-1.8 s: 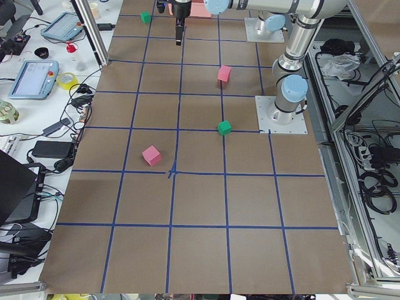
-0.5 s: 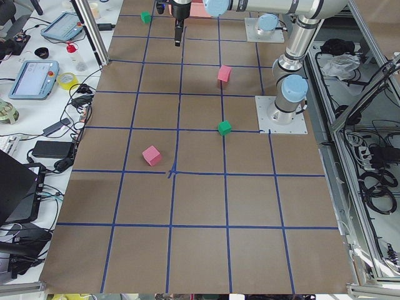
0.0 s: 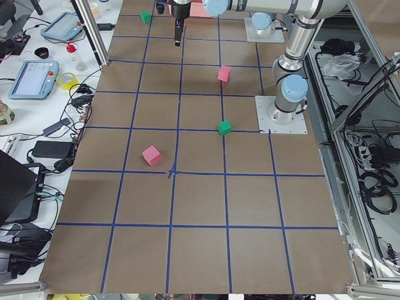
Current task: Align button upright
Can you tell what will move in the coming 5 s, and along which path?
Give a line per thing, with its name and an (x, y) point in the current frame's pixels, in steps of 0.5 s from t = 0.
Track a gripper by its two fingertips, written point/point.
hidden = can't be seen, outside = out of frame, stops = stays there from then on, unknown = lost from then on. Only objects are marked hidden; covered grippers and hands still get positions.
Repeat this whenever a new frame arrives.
robot's right gripper: outside outside outside outside (186, 0)/outside (184, 3)/outside (185, 4)/outside (188, 5)/outside (190, 6)/outside stops

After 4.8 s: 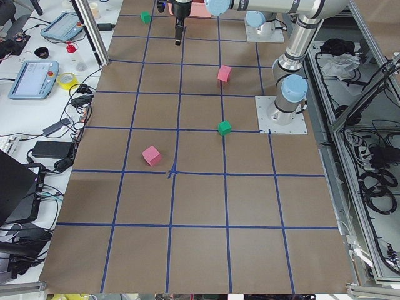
yellow-capped push button: hidden hidden hidden hidden (172, 40) (174, 45) (177, 54) (179, 62) stops
robot's right gripper: (192, 7)/(192, 4) outside outside (170, 3)/outside (171, 32)/(171, 28) (176, 56)/(175, 52) (179, 63)/(178, 59) (181, 65)/(179, 61) (181, 66)/(180, 62) (182, 66)/(179, 59) (181, 51)/(178, 42)

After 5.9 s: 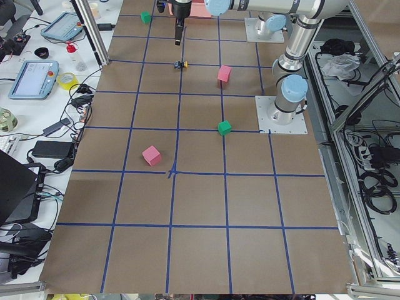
robot's left gripper: (178, 46)/(179, 32) (176, 43)/(178, 29) (176, 44)/(177, 31) (179, 54)/(180, 41) (184, 58)/(183, 47) (189, 61)/(187, 50) (190, 65)/(188, 54) (189, 68)/(188, 57) (188, 69)/(187, 61) (186, 67)/(186, 62) (180, 62)/(181, 57)

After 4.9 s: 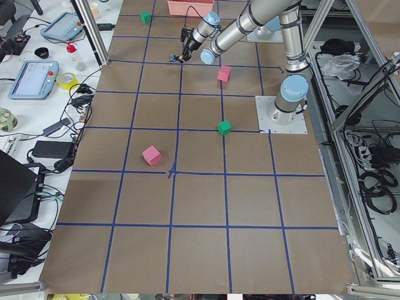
robot's left gripper: (181, 62)/(182, 58) (175, 63)/(174, 58) (183, 58)/(179, 53) (187, 50)/(181, 47) (185, 52)/(180, 49) (185, 54)/(179, 51) (184, 54)/(178, 51) (185, 52)/(176, 48) (177, 40)/(164, 31) (186, 25)/(173, 12) (188, 34)/(180, 21)

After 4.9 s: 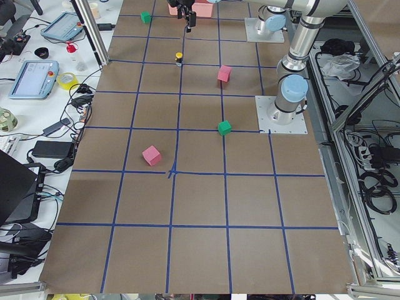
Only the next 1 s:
robot's left gripper: (188, 33)/(180, 20) (182, 39)/(182, 26) (179, 44)/(181, 30)

